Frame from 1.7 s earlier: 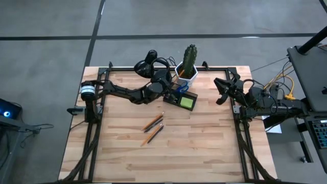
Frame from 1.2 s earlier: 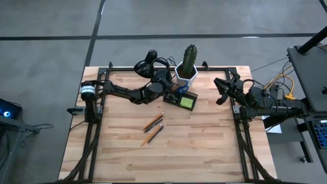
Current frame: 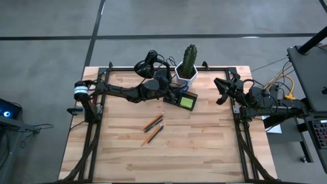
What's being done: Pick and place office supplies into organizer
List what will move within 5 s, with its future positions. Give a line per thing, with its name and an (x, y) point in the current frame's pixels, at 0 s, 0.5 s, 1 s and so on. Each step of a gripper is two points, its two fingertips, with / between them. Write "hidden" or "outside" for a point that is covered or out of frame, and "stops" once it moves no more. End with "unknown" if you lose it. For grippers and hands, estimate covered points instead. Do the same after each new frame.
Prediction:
robot's left gripper: (178, 85)/(179, 86) (180, 97)/(182, 100) (175, 114)/(177, 117) (163, 121)/(166, 122) (155, 120)/(158, 121) (151, 119)/(155, 121) stops

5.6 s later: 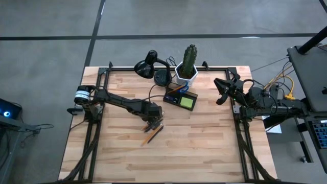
robot's left gripper: (152, 117)/(155, 120) (151, 118)/(154, 121) (151, 118)/(153, 121) (151, 118)/(153, 121) (151, 120)/(151, 120) (151, 120)/(151, 120) (152, 119)/(152, 119) (148, 122)/(149, 123) (145, 122)/(147, 126) stops

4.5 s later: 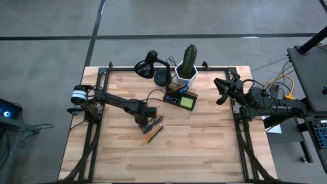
robot's left gripper: (145, 123)/(146, 125) (145, 124)/(145, 124) (146, 124)/(146, 124) (149, 123)/(149, 123) (156, 114)/(158, 118) (153, 116)/(155, 120) (152, 116)/(155, 120) (152, 116)/(154, 121) (152, 117)/(153, 118) stops

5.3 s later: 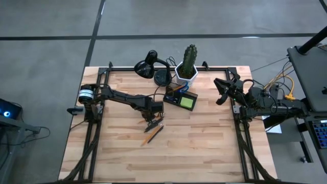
robot's left gripper: (153, 118)/(153, 118) (154, 117)/(154, 118) (159, 114)/(161, 119) (152, 115)/(154, 119) (151, 116)/(153, 120) (151, 116)/(152, 120) (151, 118)/(151, 118) (151, 118)/(151, 119) (151, 117)/(151, 117) (161, 101)/(161, 101) (139, 90)/(139, 90)
robot's right gripper: (214, 80)/(214, 79) (214, 80)/(214, 79) (214, 80)/(214, 79) (214, 80)/(214, 79) (214, 80)/(214, 79) (214, 80)/(214, 79) (214, 80)/(214, 79) (214, 80)/(214, 79) (214, 80)/(214, 79) (211, 84)/(212, 83) (200, 93)/(201, 90)

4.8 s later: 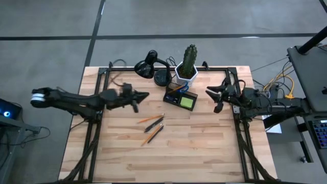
robot's left gripper: (148, 92)/(148, 92) (131, 89)/(131, 89) (126, 87)/(126, 87) stops
robot's right gripper: (205, 90)/(206, 87) (188, 94)/(189, 88) (168, 101)/(168, 95) (154, 111)/(153, 106) (150, 118)/(149, 114) (152, 120)/(150, 116) (156, 119)/(155, 115) (157, 117)/(156, 114) stops

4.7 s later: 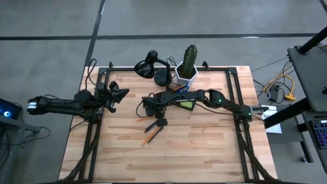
orange pencil: (150, 118) (152, 112) (154, 105) (158, 86) (162, 73) (168, 72) (171, 73) stops
robot's left gripper: (124, 88)/(124, 88) (124, 88)/(124, 88) (120, 87)/(120, 87) (116, 85)/(116, 85) (117, 86)/(117, 86) (118, 86)/(118, 86) stops
robot's right gripper: (157, 116)/(157, 116) (159, 115)/(159, 115) (160, 106)/(160, 106) (166, 89)/(166, 89) (168, 80)/(168, 80) (170, 77)/(170, 77) (172, 80)/(172, 80) (173, 82)/(173, 82) (170, 81)/(170, 81) (170, 79)/(170, 78) (172, 81)/(172, 81)

